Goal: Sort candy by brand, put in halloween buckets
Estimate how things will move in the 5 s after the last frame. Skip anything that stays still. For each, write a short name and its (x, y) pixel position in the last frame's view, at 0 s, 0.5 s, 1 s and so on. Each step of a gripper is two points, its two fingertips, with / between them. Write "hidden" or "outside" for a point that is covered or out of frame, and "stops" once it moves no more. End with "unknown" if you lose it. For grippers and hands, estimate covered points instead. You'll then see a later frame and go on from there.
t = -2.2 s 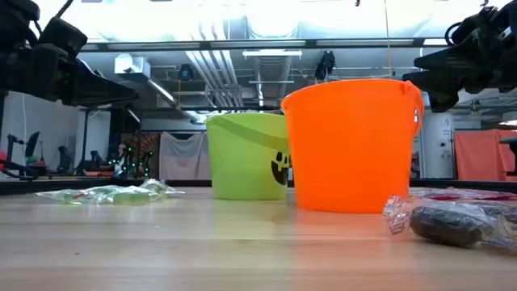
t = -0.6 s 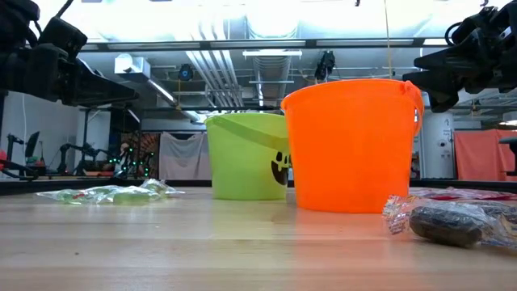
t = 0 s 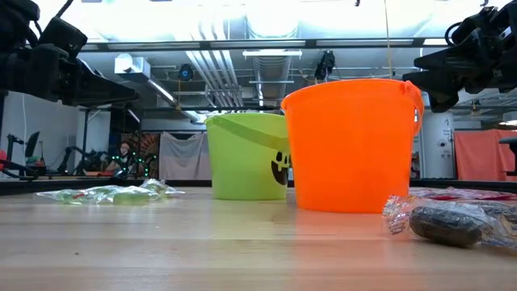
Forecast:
pink wrapped candy 1: (418, 192) (418, 192) (418, 192) (418, 192) (418, 192) (418, 192) (418, 192) (418, 192) (415, 176) (365, 107) (280, 53)
robot's left gripper: (136, 95)/(132, 94) (136, 95)/(132, 93) (138, 58)/(133, 39) (130, 70)/(133, 55) (143, 40)/(147, 23) (145, 46)/(150, 32) (154, 66)/(159, 58) (154, 66)/(159, 58) (155, 66)/(160, 58) (150, 68)/(153, 59) (140, 92)/(138, 85)
robot's right gripper: (413, 79)/(403, 91) (399, 32)/(394, 49) (403, 70)/(416, 82) (407, 95)/(424, 97) (377, 129)/(392, 132) (408, 152)/(417, 154) (410, 163)/(411, 165) (421, 197)/(422, 196) (421, 193)/(421, 193) (369, 103)/(369, 104) (268, 48)/(268, 49)

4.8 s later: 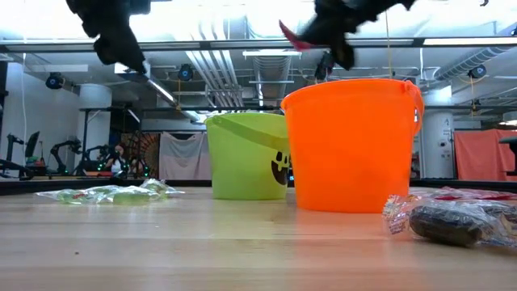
pink wrapped candy 1: (295, 37) (258, 77) hidden hidden hidden hidden hidden hidden hidden hidden hidden
red candy in clear wrapper: (129, 192) (129, 192) (129, 192) (130, 191) (133, 185) (192, 61) (214, 26) (225, 15) (284, 30) (364, 57) hidden
robot's left gripper: (143, 74)/(141, 64) (141, 104)/(139, 99) (148, 144)/(141, 145) (154, 184)/(146, 187) (145, 192)/(145, 192) (195, 59)/(195, 59) (216, 20)/(216, 20) (222, 11)/(222, 11) (219, 19)/(219, 11) (209, 32)/(209, 21) outside
robot's right gripper: (293, 43)/(293, 43) (258, 84)/(259, 86) (267, 89)/(276, 99) (269, 75)/(279, 88) (269, 75)/(279, 88) (229, 24)/(236, 38) (221, 1)/(229, 15) (225, 8)/(225, 8) (264, 2)/(264, 2) (353, 59)/(354, 62) (381, 16)/(388, 38)

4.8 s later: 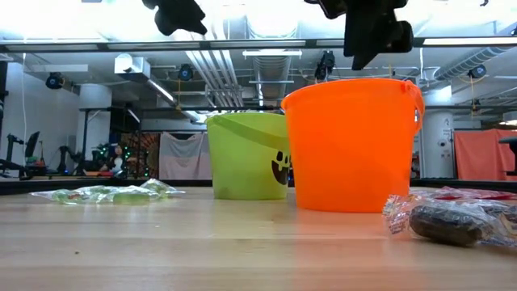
dark chocolate in clear wrapper: (447, 224) (447, 224) (447, 224) (447, 224) (447, 225) (453, 229) hidden hidden (225, 74) (229, 116) hidden
robot's left gripper: (205, 29)/(202, 16) outside outside (452, 100)/(465, 88) (435, 188)/(442, 212) (439, 207)/(450, 231) (434, 227)/(434, 227) outside (225, 75)/(225, 75) (233, 124)/(233, 124) (237, 121)/(236, 120)
robot's right gripper: (353, 56)/(359, 67) outside outside outside outside outside outside outside outside outside outside

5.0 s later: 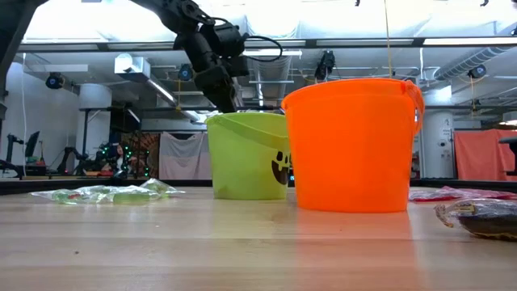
green candy in clear wrapper 1: (159, 188) (159, 188) (159, 188) (159, 188) (159, 188) (159, 188) (155, 189) (169, 105) hidden hidden (305, 61)
robot's left gripper: (237, 121)/(236, 120) (214, 49)/(211, 42) (154, 33)/(153, 23) (146, 81)/(145, 70) (155, 140)/(157, 132) (162, 179)/(168, 172) (161, 194)/(163, 190) (187, 100)/(187, 100) outside outside (318, 66)/(318, 64)
robot's right gripper: outside outside outside (382, 48)/(382, 48) (288, 57)/(288, 57) (263, 83)/(266, 88) (271, 79)/(280, 90) (288, 59)/(293, 69) outside/(275, 3) outside (350, 49)/(358, 59)

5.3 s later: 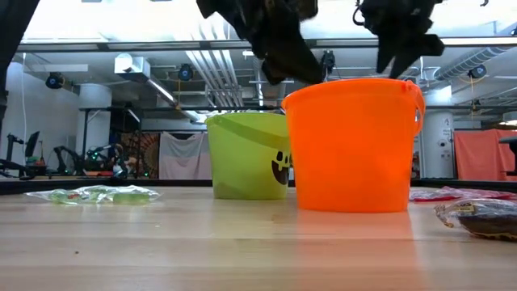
pink wrapped candy 3: (443, 195) (443, 195) (443, 195) (431, 186) (349, 84) (273, 66) (239, 64) hidden hidden hidden hidden
robot's left gripper: (319, 76)/(319, 67) outside outside outside (175, 48)/(178, 36) (149, 122)/(150, 108) (138, 155)/(133, 147) (146, 161)/(142, 155) (137, 169)/(132, 162) (129, 177)/(124, 173) (135, 204)/(132, 203)
robot's right gripper: (382, 73)/(392, 80) (451, 133)/(451, 139) (448, 188)/(440, 187) (447, 200)/(446, 200) (356, 91)/(356, 92) (260, 52)/(260, 53) (245, 87)/(245, 88) (268, 86)/(268, 88) (267, 78)/(268, 94) stops

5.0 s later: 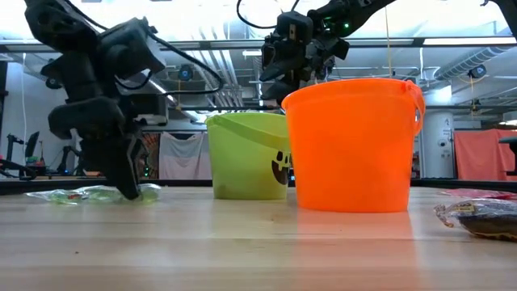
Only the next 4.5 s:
green candy in clear wrapper 2: (138, 194) (181, 82) (225, 29) (267, 35) (319, 55) (351, 67) hidden hidden hidden hidden
orange bucket: (352, 145) (352, 145) (352, 145) (352, 145) (352, 145) (352, 145) (352, 145) (352, 145) (315, 134) (270, 131)
robot's left gripper: (135, 204)/(132, 203) (175, 81)/(175, 81) (225, 24)/(225, 24) (233, 19)/(233, 19) (225, 29)/(227, 20) (216, 21)/(220, 13) (189, 20)/(193, 13) (175, 27)/(180, 19) stops
robot's right gripper: (264, 79)/(264, 95) (264, 33)/(261, 48) (236, 5)/(236, 22) (236, 8)/(236, 14) (329, 40)/(329, 41) (349, 56)/(347, 71) (377, 95)/(378, 105) (356, 156)/(362, 162) (358, 186)/(362, 189) (349, 191)/(352, 193)

